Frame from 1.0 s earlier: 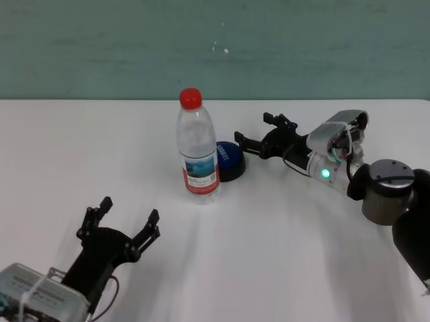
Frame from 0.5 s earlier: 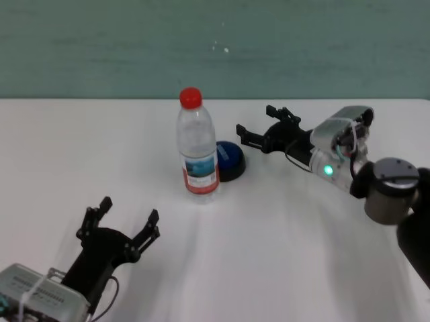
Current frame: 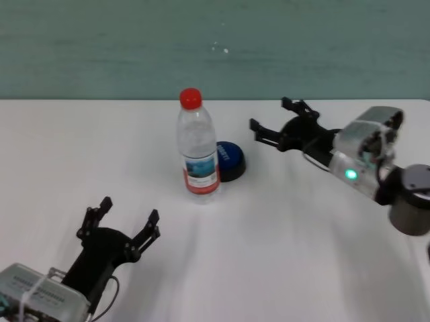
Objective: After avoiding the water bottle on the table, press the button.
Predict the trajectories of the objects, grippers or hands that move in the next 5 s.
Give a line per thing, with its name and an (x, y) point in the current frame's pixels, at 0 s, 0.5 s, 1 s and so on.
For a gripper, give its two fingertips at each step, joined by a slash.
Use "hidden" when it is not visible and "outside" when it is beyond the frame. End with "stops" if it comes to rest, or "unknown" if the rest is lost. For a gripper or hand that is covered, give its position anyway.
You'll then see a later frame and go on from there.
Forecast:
robot's right gripper: (253, 118)/(284, 98) (277, 124)/(310, 103) (305, 135)/(341, 117) (312, 150)/(350, 135) (293, 163)/(330, 147) (272, 179)/(307, 158) (267, 183)/(300, 161) (267, 181)/(300, 161) (266, 180)/(297, 162) (267, 183)/(299, 164) (261, 192)/(292, 171)

